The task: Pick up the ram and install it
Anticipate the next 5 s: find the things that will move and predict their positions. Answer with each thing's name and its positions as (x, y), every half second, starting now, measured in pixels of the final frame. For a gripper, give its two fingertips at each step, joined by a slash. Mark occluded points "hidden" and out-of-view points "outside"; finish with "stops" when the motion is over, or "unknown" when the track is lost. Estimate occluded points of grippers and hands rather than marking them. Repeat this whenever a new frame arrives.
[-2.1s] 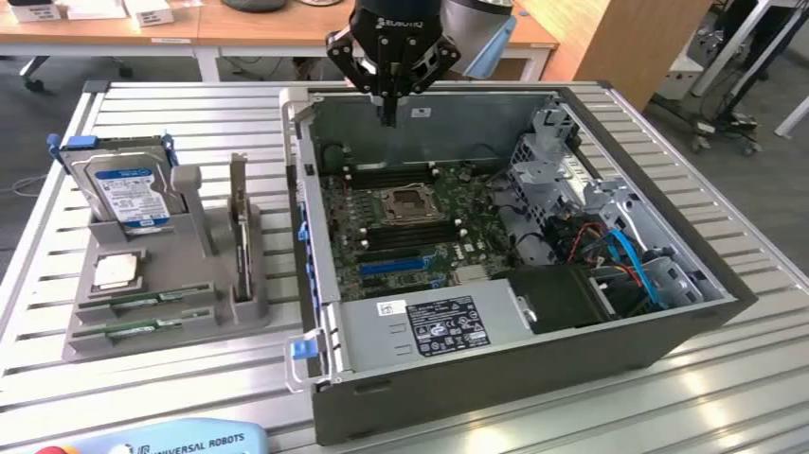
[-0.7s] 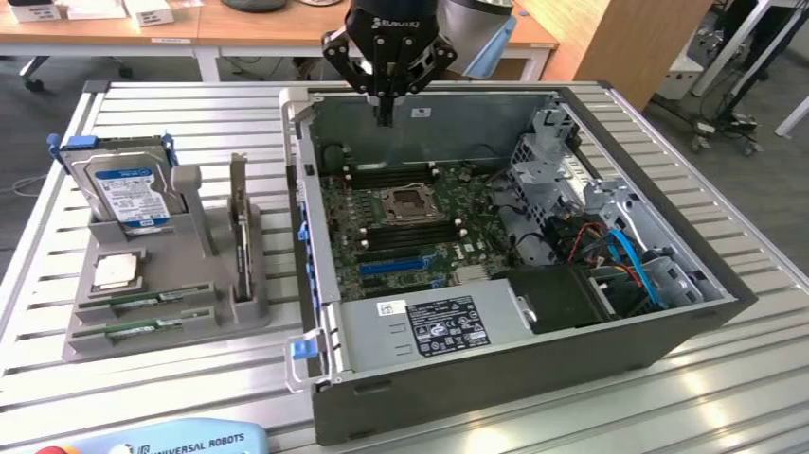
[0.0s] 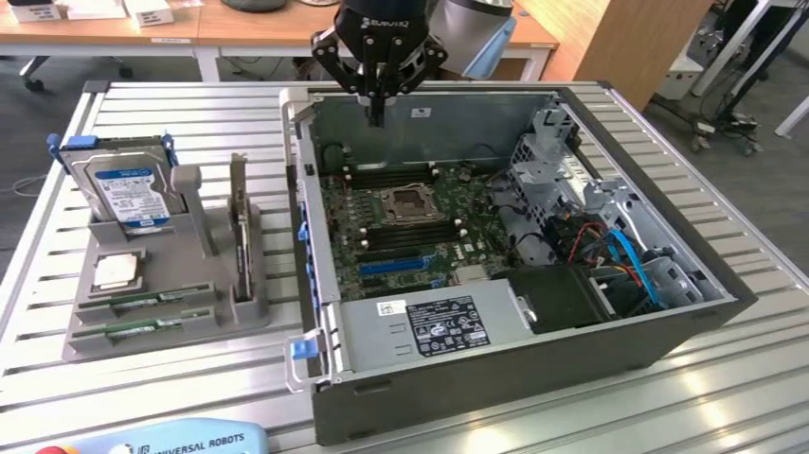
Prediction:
gripper: (375, 121)/(375, 121) (367, 121)/(367, 121) (358, 122)/(358, 122) (347, 122)/(346, 122) (335, 123)/(334, 123) (321, 123)/(321, 123) (307, 124)/(307, 124) (293, 124)/(293, 124) (279, 125)/(279, 125) (265, 125)/(265, 125) (250, 126)/(250, 126)

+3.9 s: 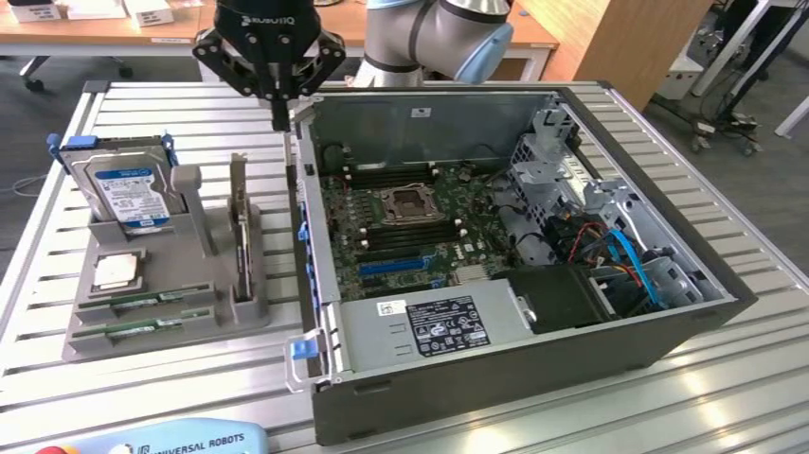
gripper: (282, 125)/(282, 125) (268, 125)/(267, 125) (253, 126)/(253, 126) (239, 126)/(238, 126) (223, 127)/(223, 127) (208, 127)/(207, 127) (190, 128)/(190, 128) (174, 129)/(173, 129) (158, 129)/(158, 129) (138, 130)/(138, 130) (125, 131)/(125, 131)

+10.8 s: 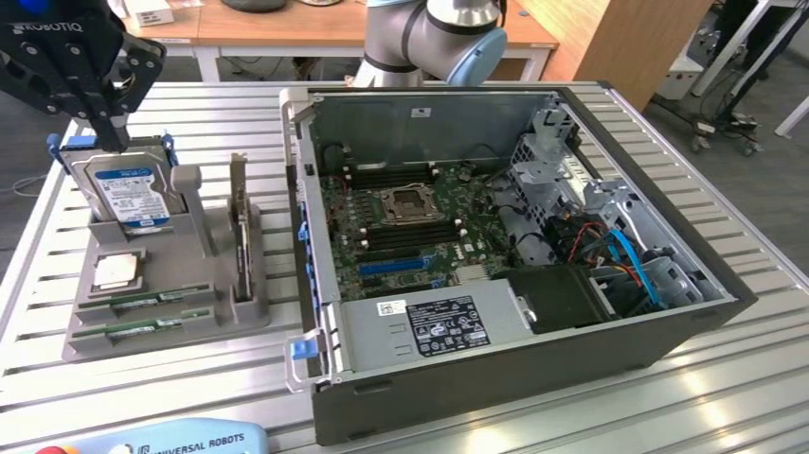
gripper: (118, 143)/(118, 143) (118, 146)/(117, 146) (117, 149)/(116, 149) (116, 153)/(115, 153) (114, 157)/(114, 157) (113, 161)/(113, 161) (112, 167)/(111, 167) (110, 172)/(110, 172) stops

